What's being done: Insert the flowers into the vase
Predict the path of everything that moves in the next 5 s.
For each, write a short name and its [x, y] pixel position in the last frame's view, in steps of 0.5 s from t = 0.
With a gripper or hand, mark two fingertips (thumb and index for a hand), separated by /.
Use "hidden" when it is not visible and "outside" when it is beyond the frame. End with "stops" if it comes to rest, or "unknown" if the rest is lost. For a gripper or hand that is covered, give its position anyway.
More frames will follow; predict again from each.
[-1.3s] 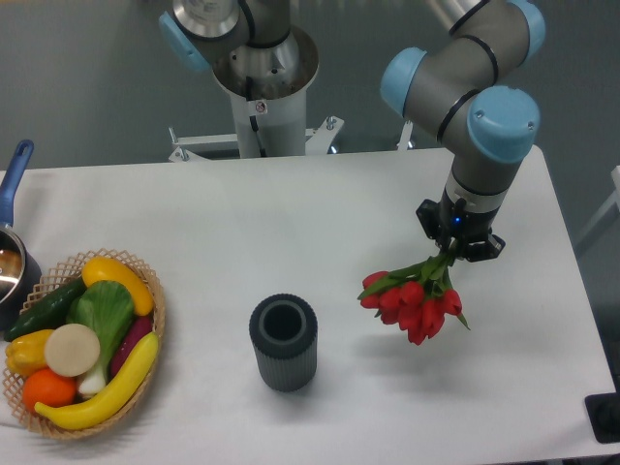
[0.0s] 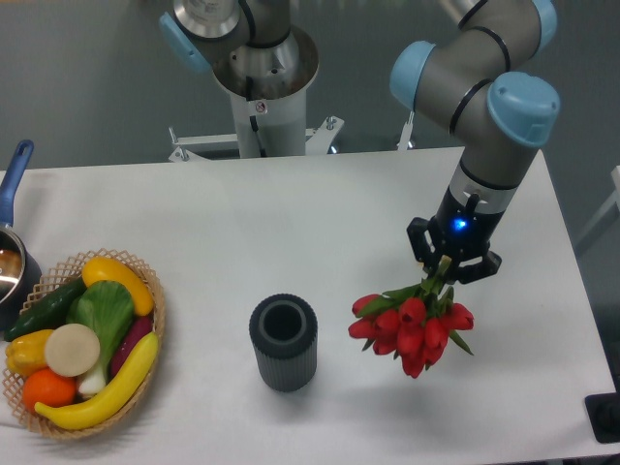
red tulip bouquet: [412, 325] [426, 354] [444, 331] [406, 322] [366, 313] [320, 303] [275, 294] [254, 289] [263, 290] [272, 291] [274, 298]
dark grey ribbed vase: [284, 342] [284, 342] [284, 342] [284, 342] [284, 342] [284, 342] [285, 343] [286, 343] [288, 345] [291, 346] [299, 346]
gripper: [434, 284]/[434, 284] [417, 322]/[417, 322] [419, 330]/[419, 330] [388, 332]/[388, 332] [356, 329]/[356, 329] [316, 328]/[316, 328] [278, 329]/[278, 329] [247, 314]/[247, 314] [265, 316]/[265, 316] [277, 318]/[276, 317] [274, 323]/[273, 322]

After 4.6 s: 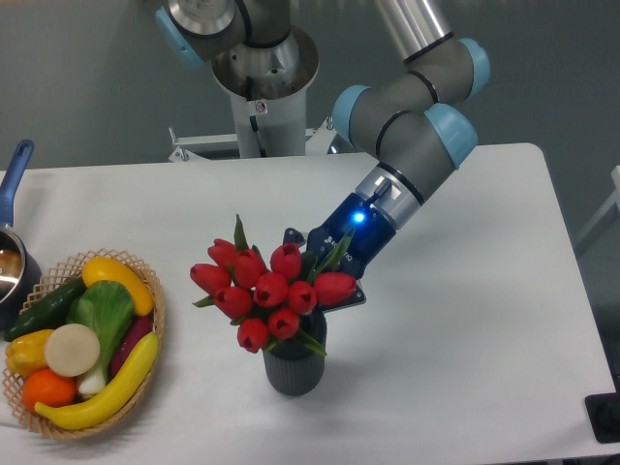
red tulip bouquet: [273, 293] [274, 299] [279, 303] [287, 299] [305, 286] [309, 280] [299, 281] [303, 277] [271, 260] [212, 233] [160, 208]
dark grey ribbed vase: [294, 347] [300, 346] [301, 342] [303, 339] [300, 340] [300, 340] [300, 340] [300, 340] [275, 326] [230, 300] [190, 277]
human hand: outside outside outside outside outside outside outside [273, 412]/[345, 393] [253, 391]/[320, 370] [216, 353]/[276, 329] [183, 320]/[237, 293]
gripper: [276, 319]/[275, 318] [275, 325]/[274, 324] [282, 327]/[280, 325] [290, 331]/[276, 317] [317, 329]/[288, 302] [332, 325]/[295, 292] [396, 296]/[344, 262] [453, 274]/[396, 246] [515, 256]/[453, 235] [502, 263]/[445, 248] [474, 263]/[423, 246]

